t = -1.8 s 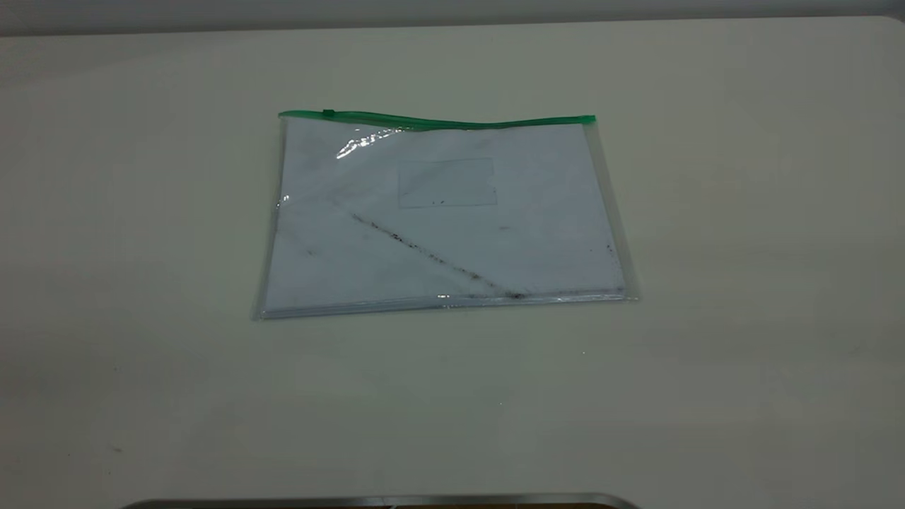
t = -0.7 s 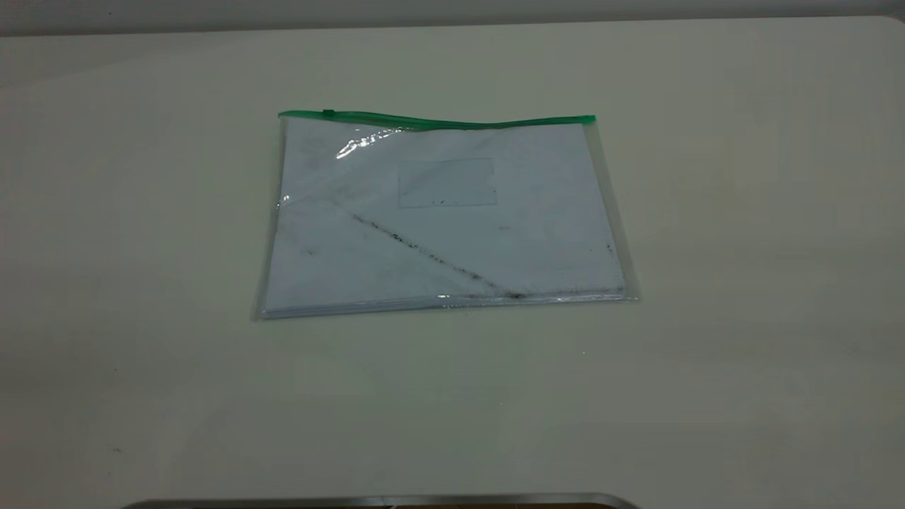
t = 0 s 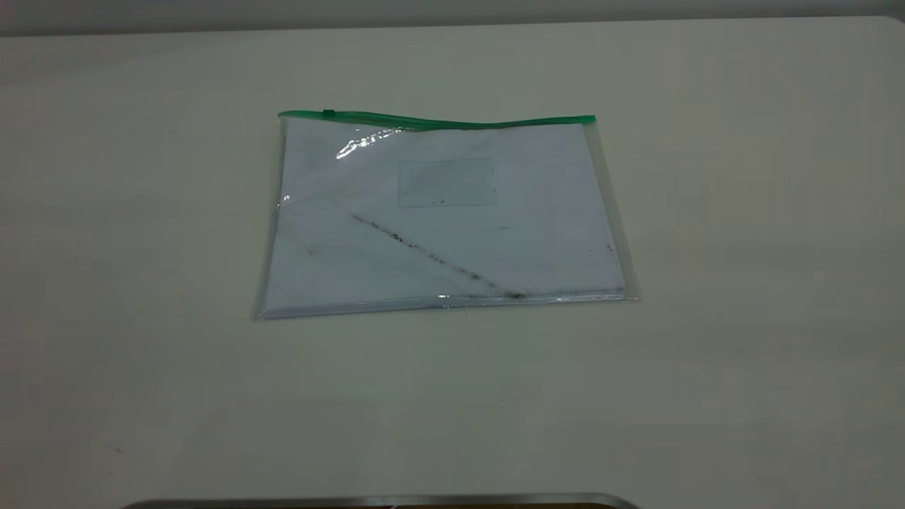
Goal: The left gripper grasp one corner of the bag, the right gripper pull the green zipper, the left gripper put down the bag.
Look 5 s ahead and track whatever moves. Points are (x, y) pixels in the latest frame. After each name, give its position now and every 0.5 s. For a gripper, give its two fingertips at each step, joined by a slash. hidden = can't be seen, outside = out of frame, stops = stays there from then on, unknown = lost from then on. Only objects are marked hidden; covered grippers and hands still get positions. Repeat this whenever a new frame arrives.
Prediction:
clear document bag with green zipper: (444, 213) (444, 213) (444, 213) (444, 213) (444, 213) (444, 213) (444, 213) (442, 214) (438, 214) (434, 215) (477, 243)
robot's left gripper: outside outside outside (170, 29)/(222, 22) (225, 107)/(264, 99) (267, 136)/(300, 131) (293, 149)/(323, 142) (311, 154)/(327, 149) (335, 124)/(337, 123) (359, 76)/(358, 78) (439, 86)/(437, 89)
robot's right gripper: outside outside outside outside outside outside outside outside outside outside (684, 21)/(724, 10)

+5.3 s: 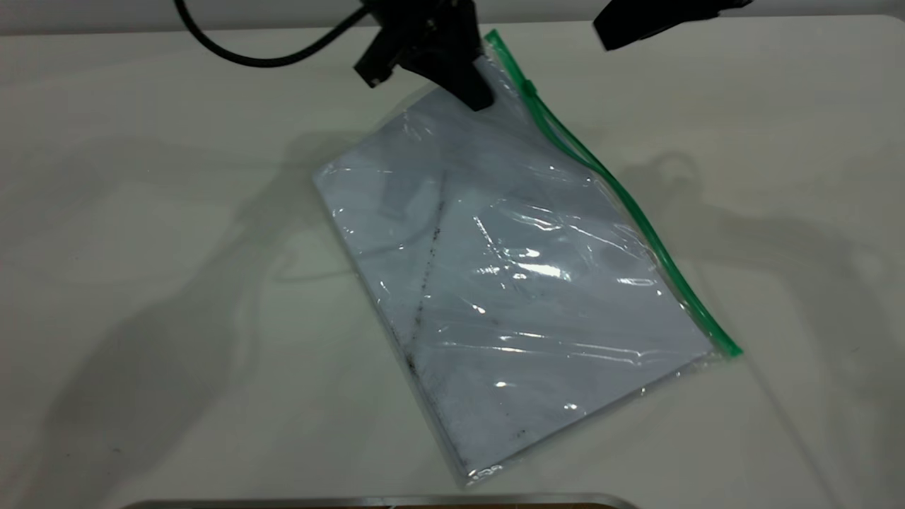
clear document bag with green zipper: (512, 266) (544, 264) (567, 256) (558, 258) (566, 256) (574, 255) (571, 249) (565, 240) (555, 222) (530, 203) (498, 210)
robot's left gripper: (489, 103)/(487, 107) (547, 102)/(545, 107) (570, 88)/(568, 92) (552, 99)/(550, 104) (564, 92)/(562, 96) (574, 86)/(572, 90) (570, 85)/(568, 89) (559, 67)/(558, 71) (555, 65)/(554, 69) (475, 26)/(474, 30) (438, 47)/(437, 51)
robot's right gripper: (608, 36)/(638, 26) (562, 75)/(587, 66) (549, 92)/(575, 80) (585, 77)/(617, 64) (568, 78)/(596, 68) (578, 77)/(597, 69) (595, 82)/(597, 81) (606, 92)/(609, 91) (631, 124)/(634, 123) (661, 159)/(664, 158) (680, 216)/(683, 215)

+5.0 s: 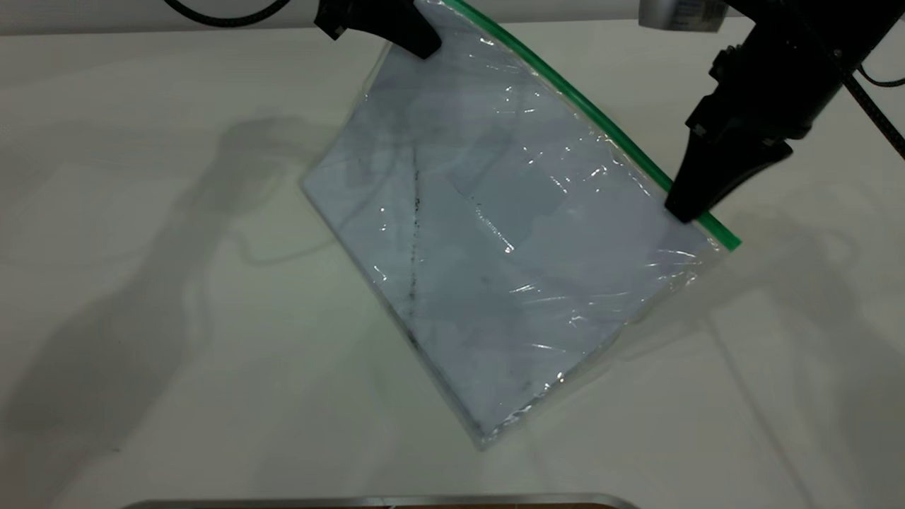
clear document bag with green zipper: (498, 209) (494, 218) (475, 236) (471, 245) stops
robot's left gripper: (440, 47)/(439, 50) (429, 55)/(428, 58) (433, 52)/(431, 65) outside/(417, 22) outside outside outside outside outside outside outside
robot's right gripper: (677, 210)/(680, 209) (710, 252)/(714, 251) (710, 252)/(732, 249) (686, 203)/(721, 194) outside outside outside outside outside outside outside

